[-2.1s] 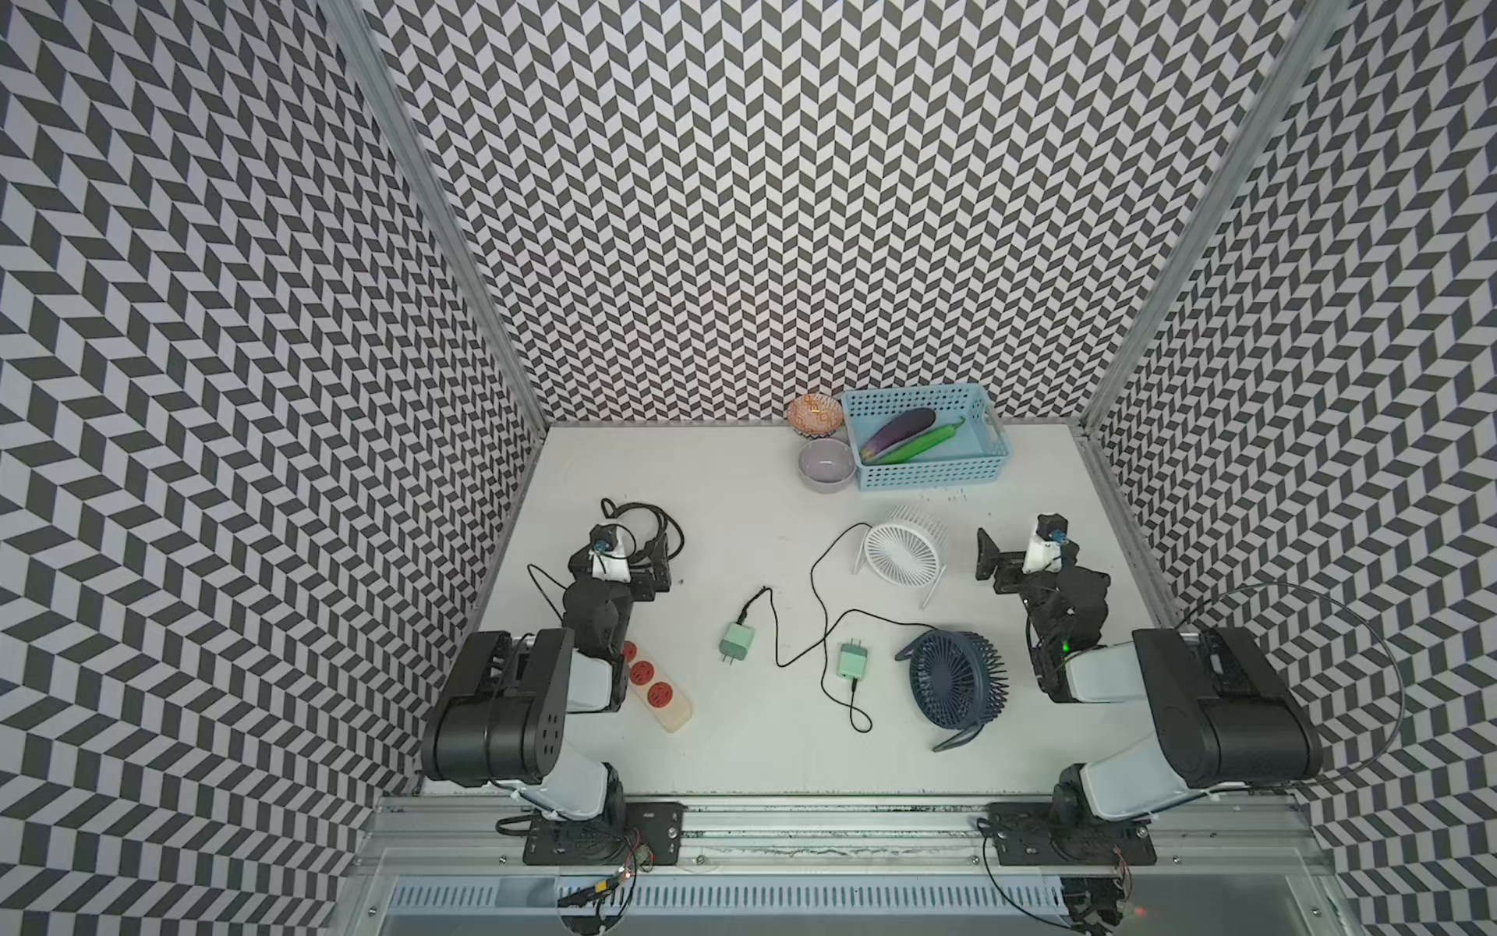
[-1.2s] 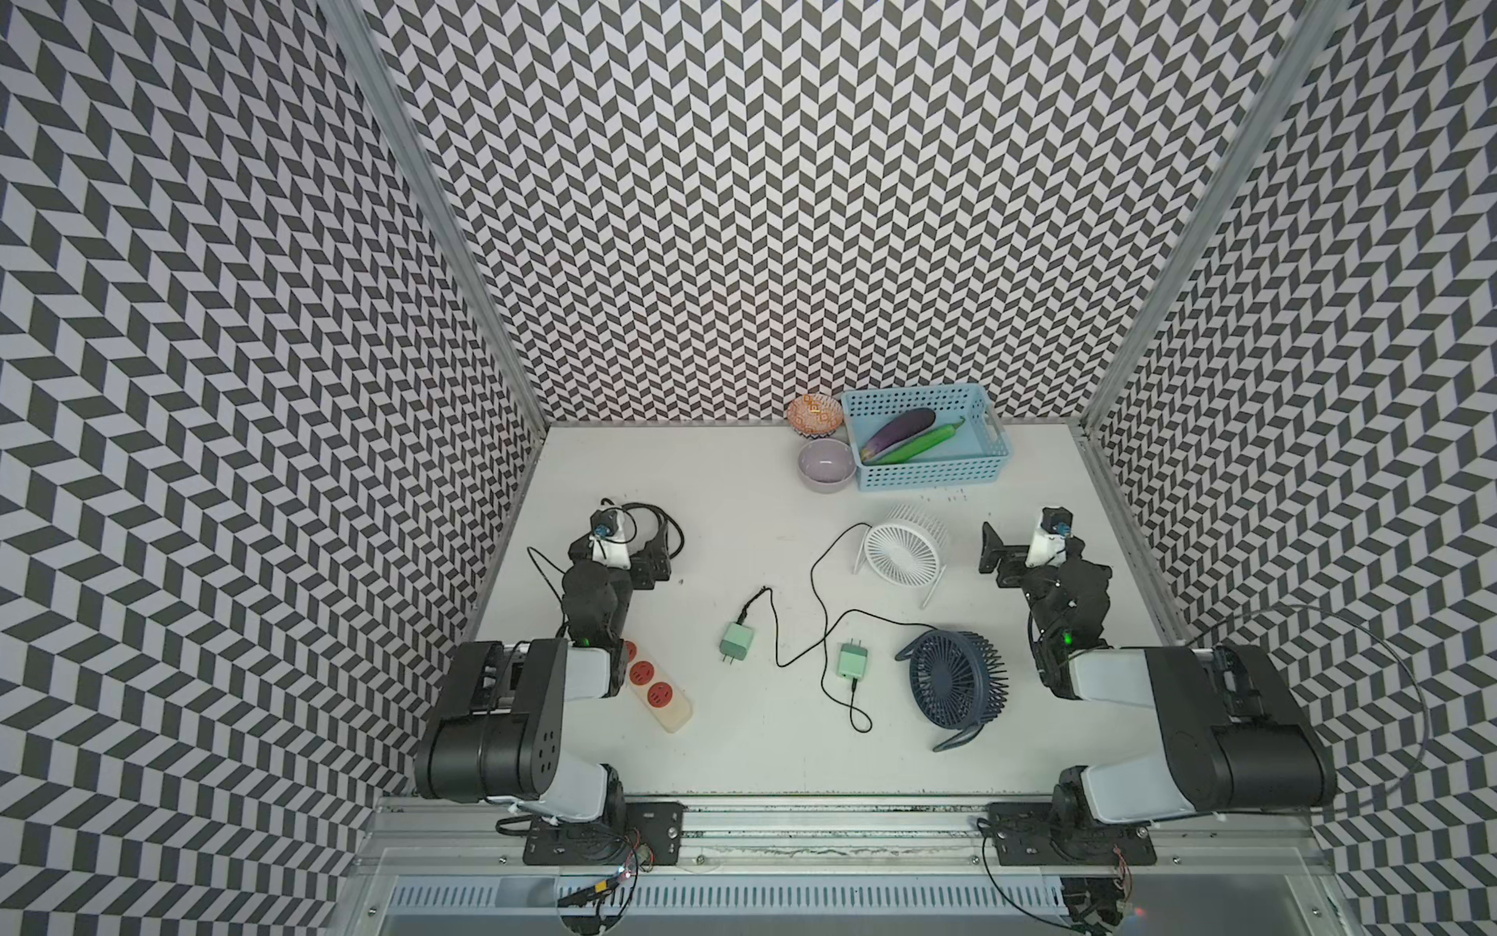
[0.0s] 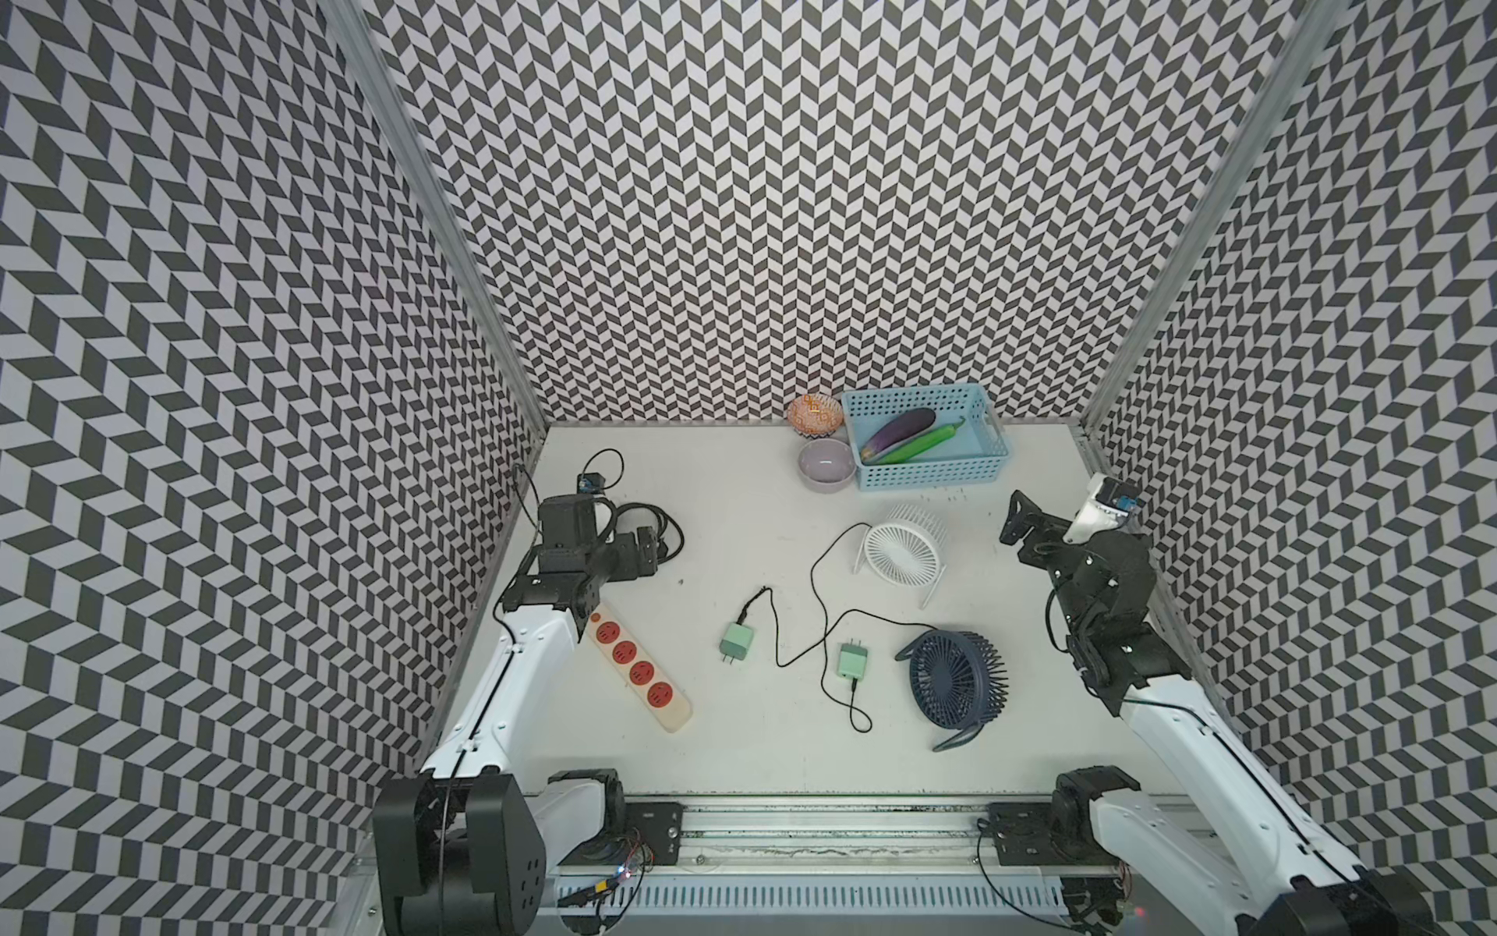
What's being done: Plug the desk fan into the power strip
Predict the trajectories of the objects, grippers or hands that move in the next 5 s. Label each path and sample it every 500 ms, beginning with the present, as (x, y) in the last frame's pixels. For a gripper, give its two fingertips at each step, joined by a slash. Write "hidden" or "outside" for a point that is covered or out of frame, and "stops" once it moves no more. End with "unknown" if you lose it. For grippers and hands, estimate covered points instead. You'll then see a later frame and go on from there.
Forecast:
cream power strip with red sockets: (636, 667) (636, 667) (636, 667) (636, 667) (636, 667) (640, 665) (650, 655) (669, 634) (683, 616) (696, 607) (706, 597)
robot's left gripper: (587, 544)/(649, 539) (565, 578)/(623, 559) (585, 610)/(633, 579) (583, 628)/(627, 594) (592, 646)/(627, 612) (602, 643)/(628, 619) (617, 627)/(638, 610) (650, 593)/(672, 583) (680, 570)/(702, 566) (690, 569)/(712, 565) (706, 553)/(728, 551)

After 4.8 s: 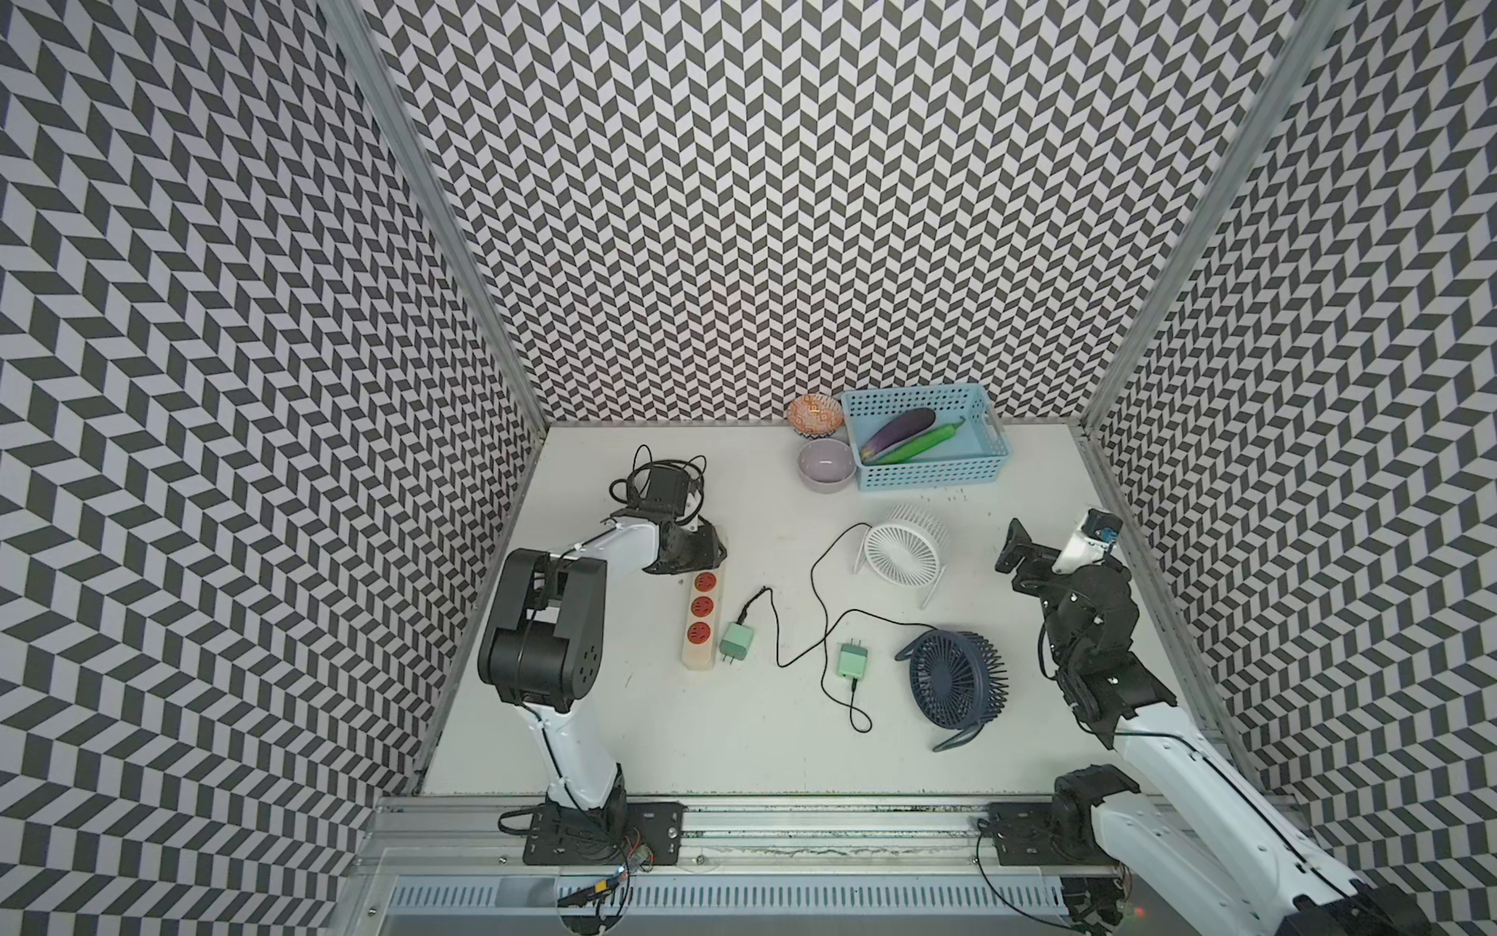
robot's left gripper: (700, 559)/(722, 555) (701, 556)/(733, 552) (692, 546)/(737, 541) (674, 521)/(730, 526) (640, 522)/(698, 530) (615, 523)/(673, 526) stops
robot's right gripper: (1013, 521)/(1079, 538) (1013, 522)/(1078, 539) (1007, 523)/(1072, 537) (972, 524)/(1036, 524) (918, 527)/(976, 509) (821, 579)/(869, 539) (759, 619)/(800, 570) (753, 663)/(789, 613) (772, 660)/(804, 622) (811, 610)/(813, 608) (816, 562)/(818, 560)

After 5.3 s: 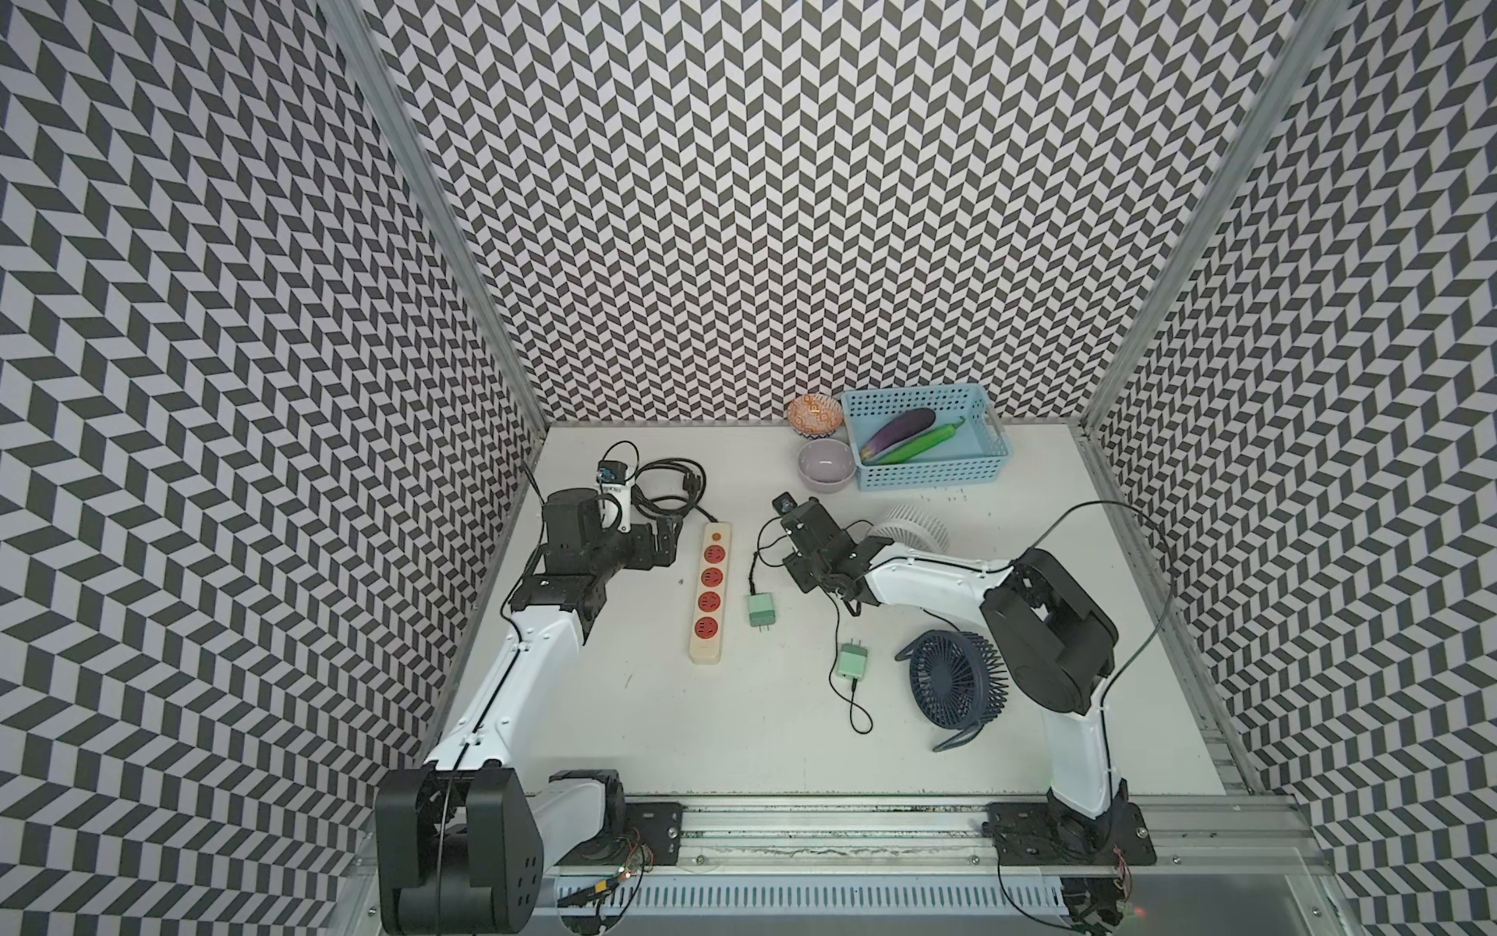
robot's right gripper: (806, 547)/(809, 545) (787, 543)/(815, 526) (752, 575)/(794, 551) (747, 613)/(790, 595) (745, 625)/(786, 608) (751, 629)/(783, 616) (754, 623)/(782, 612) (758, 619)/(788, 608) (744, 614)/(780, 601) (762, 611)/(792, 601) (766, 609)/(788, 599)

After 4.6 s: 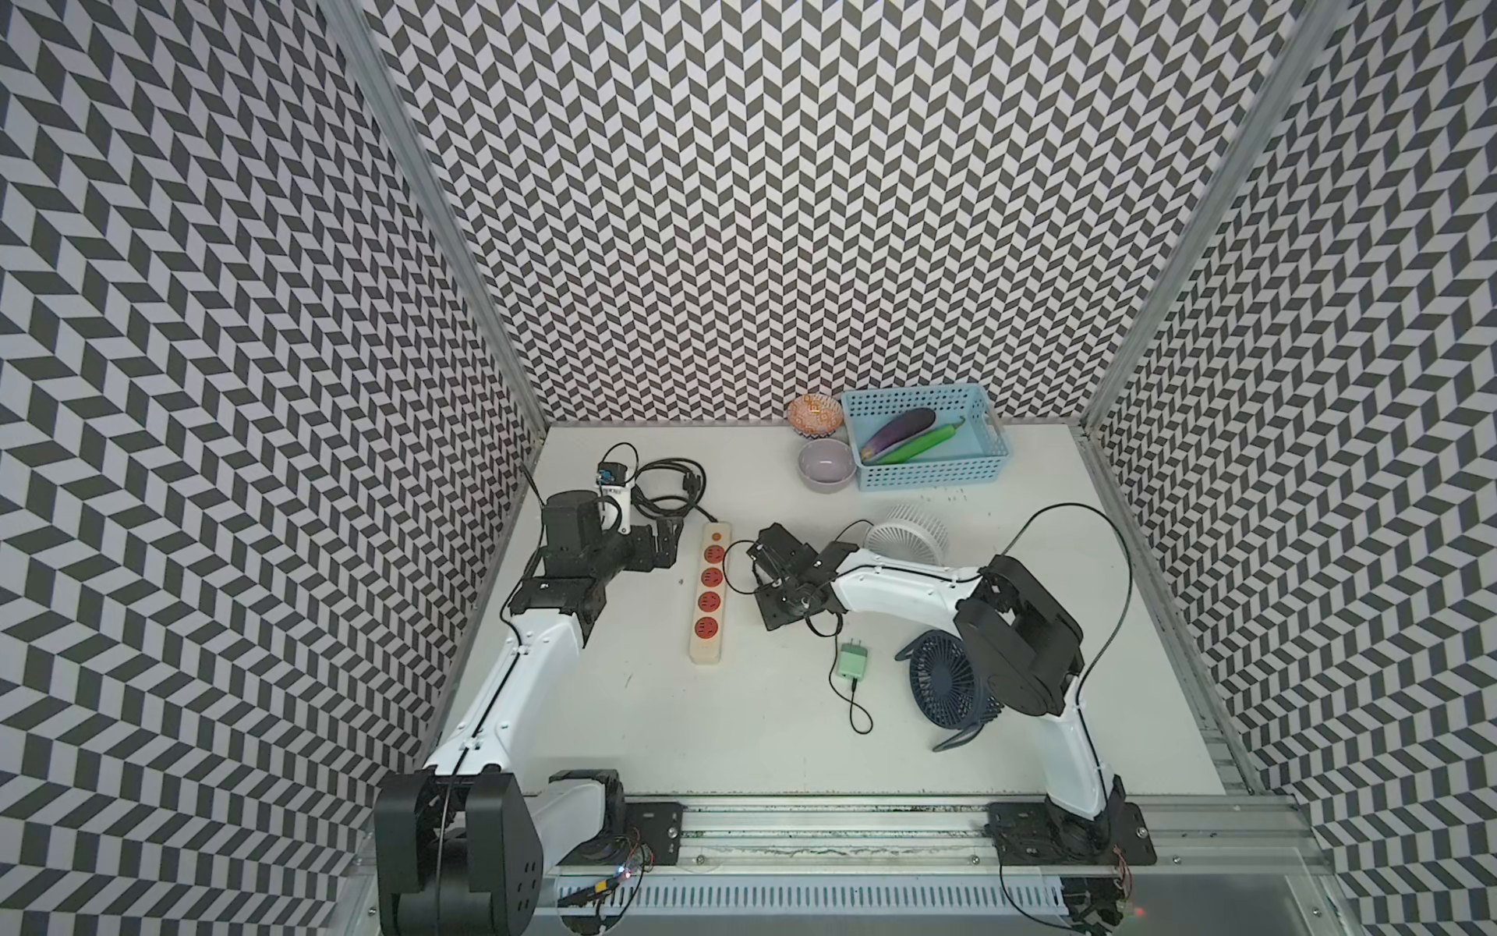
green plug adapter: hidden hidden (774, 580) (795, 589) (812, 597) (816, 601) (809, 597) (800, 587) stops
robot's left gripper: (618, 519)/(676, 523) (618, 519)/(676, 523) (631, 488)/(689, 505) (666, 467)/(714, 512) (725, 478)/(748, 546) (761, 524)/(767, 596) (789, 551)/(789, 604) (797, 561)/(796, 611) (801, 569)/(799, 606) stops
robot's right gripper: (763, 611)/(791, 601) (768, 610)/(790, 600) (768, 609)/(785, 592) (794, 605)/(802, 578) (818, 615)/(822, 585) (818, 621)/(818, 590) (810, 622)/(808, 591) stops

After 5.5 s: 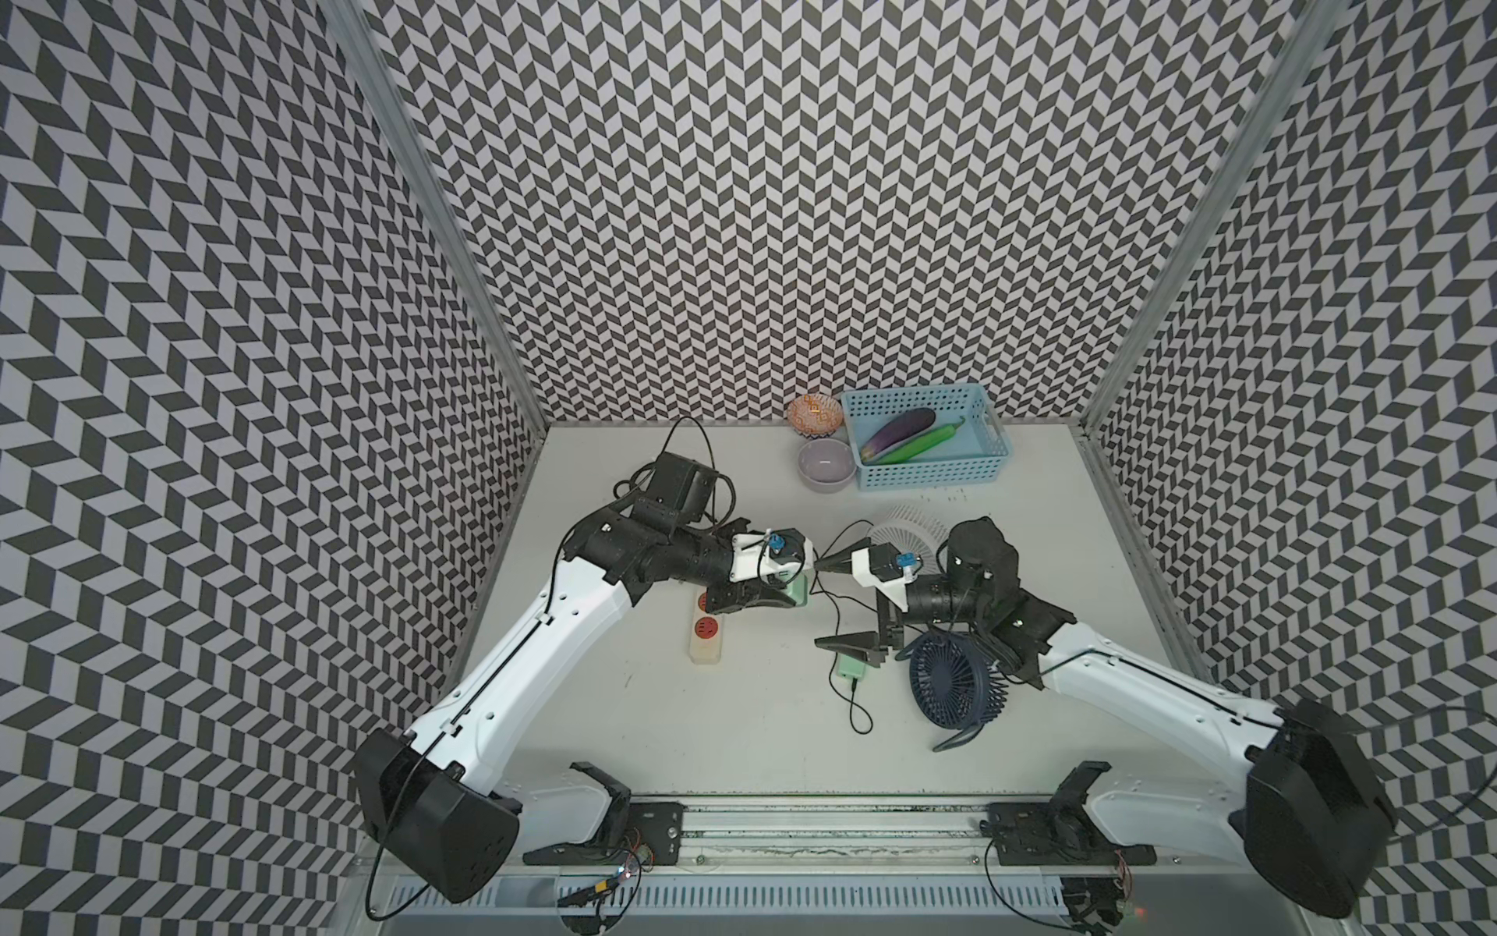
green plug adapter: (793, 587) (774, 557) (730, 534) (714, 526) (710, 527) (709, 531) (709, 536) stops
robot's left gripper: (791, 568)/(791, 596) (762, 542)/(761, 568) (731, 520)/(730, 542) (716, 512)/(716, 532) (716, 524)/(714, 543) (708, 529)/(706, 548) (708, 525)/(706, 544) (709, 527)/(707, 545) stops
robot's right gripper: (815, 642)/(814, 569) (871, 621)/(896, 551) (909, 581)/(963, 542) stops

